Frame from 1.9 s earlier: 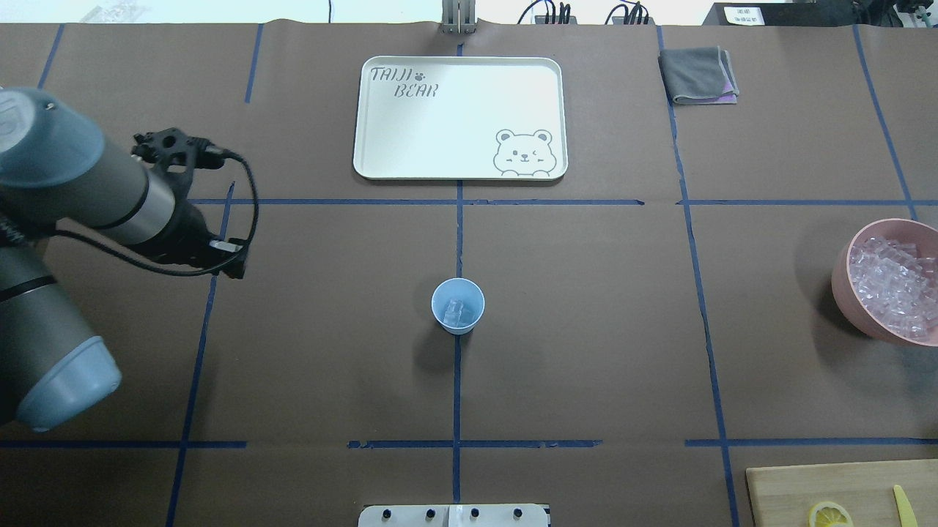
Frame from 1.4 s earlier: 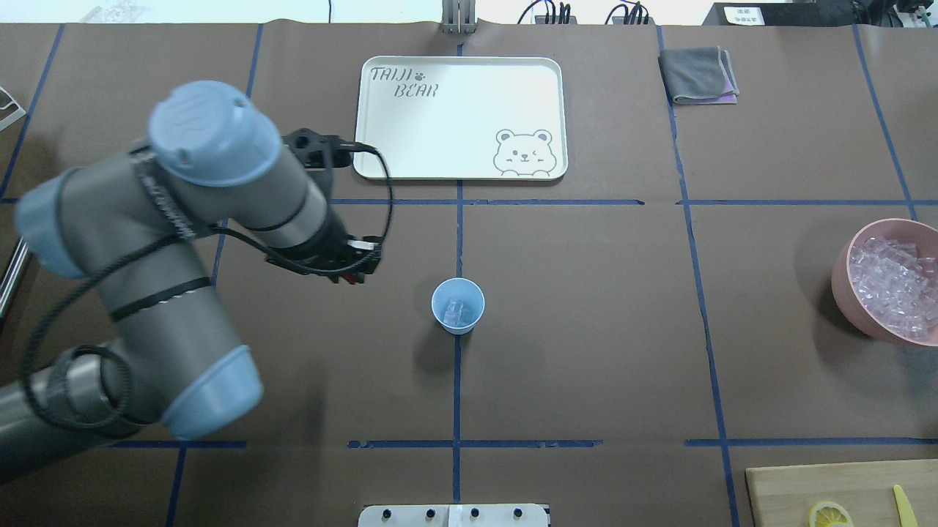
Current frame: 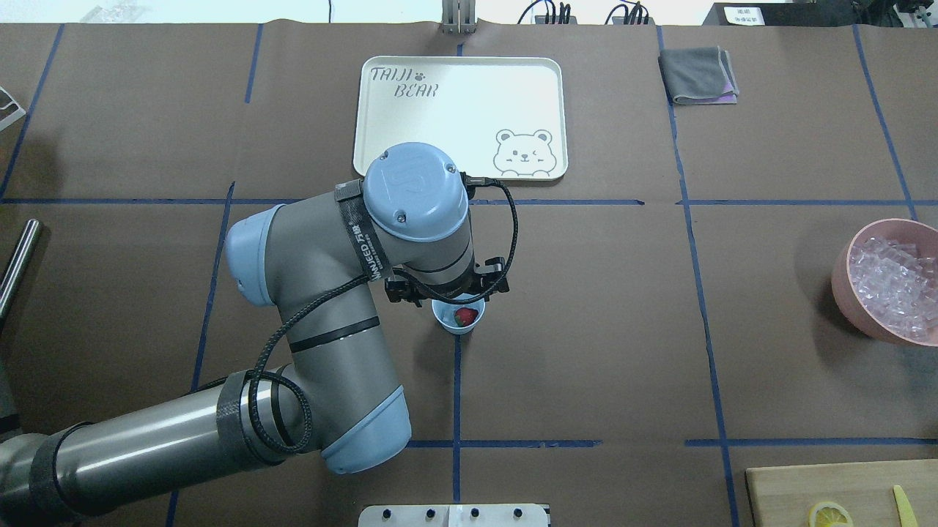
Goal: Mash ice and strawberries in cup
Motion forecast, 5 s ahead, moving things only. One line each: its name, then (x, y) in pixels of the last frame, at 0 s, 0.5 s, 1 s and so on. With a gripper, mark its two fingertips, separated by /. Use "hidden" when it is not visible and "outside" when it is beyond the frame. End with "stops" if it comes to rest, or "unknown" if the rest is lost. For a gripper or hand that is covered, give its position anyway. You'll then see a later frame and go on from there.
robot's left gripper: (425, 299)/(481, 295) (369, 281)/(430, 283) (209, 213)/(267, 226) (26, 194)/(81, 216) outside/(36, 233) outside/(32, 241) outside/(36, 241) outside/(36, 243) outside/(44, 244) (8, 243)/(49, 250) (27, 249)/(45, 252)

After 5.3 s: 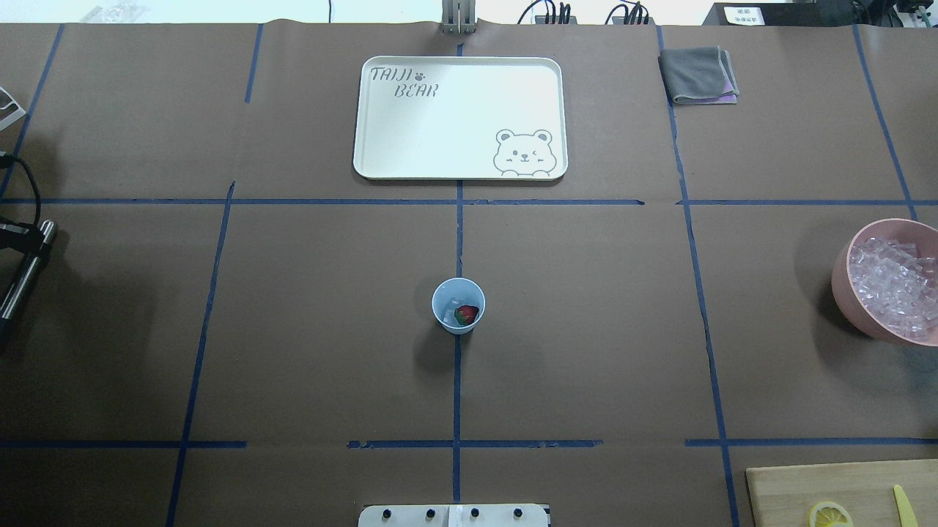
steel muddler with black tip: (23, 278) (49, 203) (90, 149) (150, 123) (240, 123) (424, 184) (457, 226) (461, 248) (462, 267) (464, 280) (469, 271)
robot's left gripper: (39, 247)/(53, 249) (56, 174)/(69, 179) (105, 101)/(116, 110) (188, 79)/(196, 92) (319, 93)/(324, 110) (434, 154)/(441, 174) (465, 197)/(473, 218) (462, 223)/(470, 242) (466, 250)/(474, 268) (465, 255)/(473, 272) (471, 250)/(479, 268)

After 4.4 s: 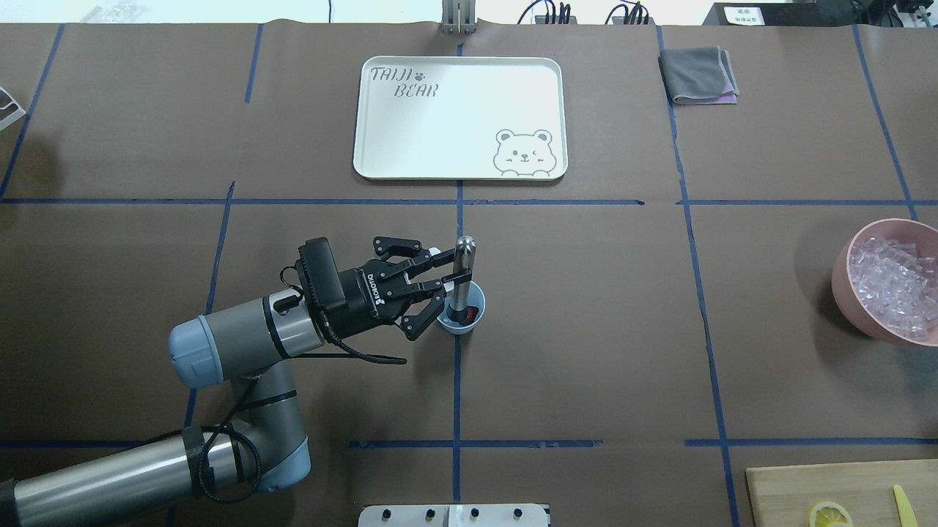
steel muddler with black tip: (463, 280) (467, 276) (473, 242) (448, 178) (334, 178) (215, 181) (59, 202) (2, 220) hidden hidden (3, 272)
robot's left gripper: (465, 254)/(473, 272) (470, 254)/(478, 272) (479, 211)/(488, 230) (460, 145)/(471, 164) (383, 128)/(395, 143) (234, 140)/(250, 151) (71, 159)/(92, 164) outside/(15, 208) outside/(12, 234) outside/(9, 252) outside/(18, 255)

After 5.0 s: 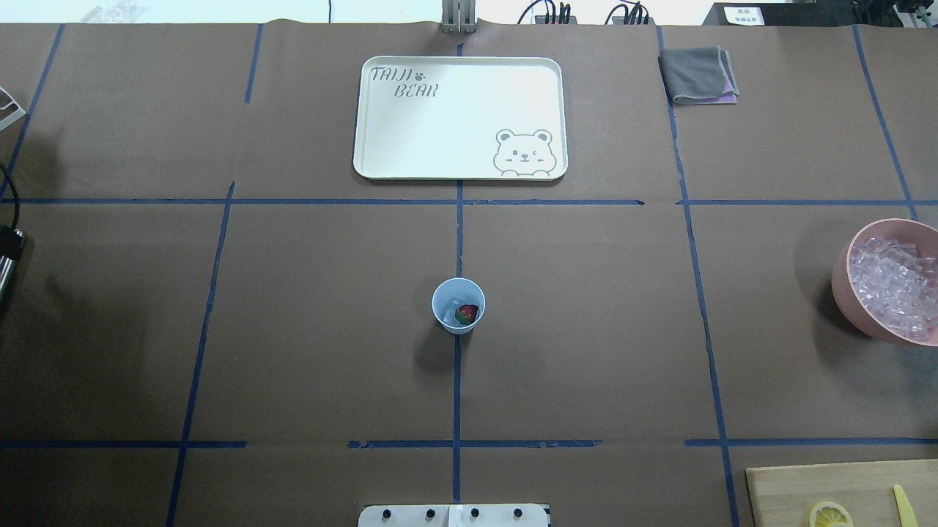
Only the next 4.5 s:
robot's left gripper: outside/(17, 255) outside/(31, 251) outside outside outside outside outside outside stops

